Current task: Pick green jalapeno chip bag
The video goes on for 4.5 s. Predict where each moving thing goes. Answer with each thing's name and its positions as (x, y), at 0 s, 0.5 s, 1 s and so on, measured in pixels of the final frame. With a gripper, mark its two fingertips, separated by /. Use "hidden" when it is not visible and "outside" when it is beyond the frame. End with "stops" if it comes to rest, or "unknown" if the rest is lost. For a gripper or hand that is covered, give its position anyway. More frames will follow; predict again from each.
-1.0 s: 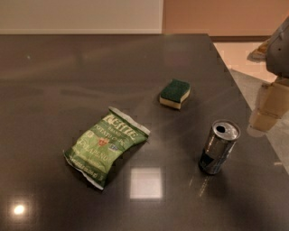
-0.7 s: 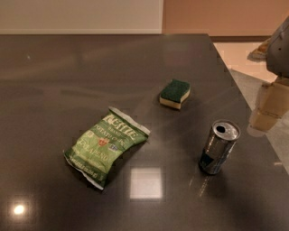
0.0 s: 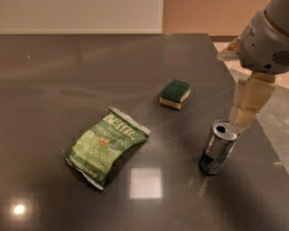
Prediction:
green jalapeno chip bag: (105, 146) (105, 146) (105, 146) (105, 146) (105, 146) (103, 146) (101, 145) (102, 140) (107, 125) (109, 109)
robot gripper: (219, 58)/(234, 131) (185, 64)/(208, 136) (152, 69)/(181, 141) (126, 86)/(162, 154) (103, 103)/(146, 166) (102, 114)/(133, 157) (101, 125)/(119, 148) (102, 128)/(112, 137) (108, 115)/(119, 125) (112, 98)/(122, 108)

